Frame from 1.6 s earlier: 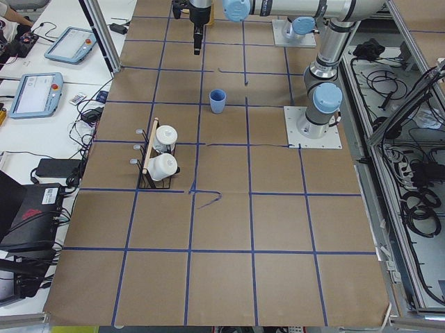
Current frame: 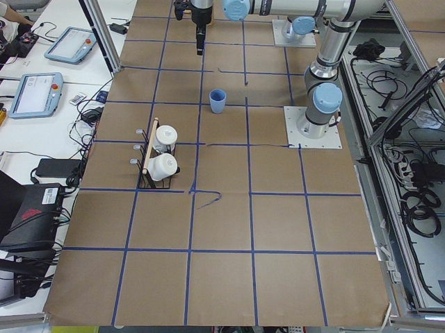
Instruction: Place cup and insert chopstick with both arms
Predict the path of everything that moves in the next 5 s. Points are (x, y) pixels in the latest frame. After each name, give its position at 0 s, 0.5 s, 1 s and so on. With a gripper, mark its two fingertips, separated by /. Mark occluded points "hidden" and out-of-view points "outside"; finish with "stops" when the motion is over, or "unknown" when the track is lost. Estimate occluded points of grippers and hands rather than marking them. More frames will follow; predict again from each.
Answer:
light blue cup: (218, 101) (218, 101) (218, 101) (218, 101) (218, 101) (218, 101) (216, 98) (210, 87) (204, 77) (198, 64) (196, 61)
right gripper: (200, 56)/(200, 52) (200, 56)/(200, 52) (200, 56)/(200, 52) (205, 73)/(205, 69) (211, 96)/(211, 91) (215, 109)/(215, 105) (215, 107)/(214, 103) (210, 94)/(209, 91) (205, 82)/(204, 79) (198, 68)/(198, 65) (196, 64)/(196, 61)

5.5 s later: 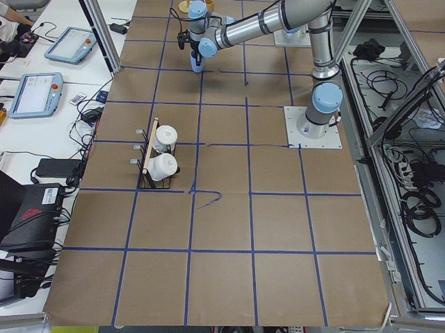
right gripper: (197, 65)/(197, 62) (196, 64)/(196, 60) (195, 63)/(195, 59) (196, 61)/(196, 57) (198, 60)/(198, 57) (200, 60)/(200, 56) stops

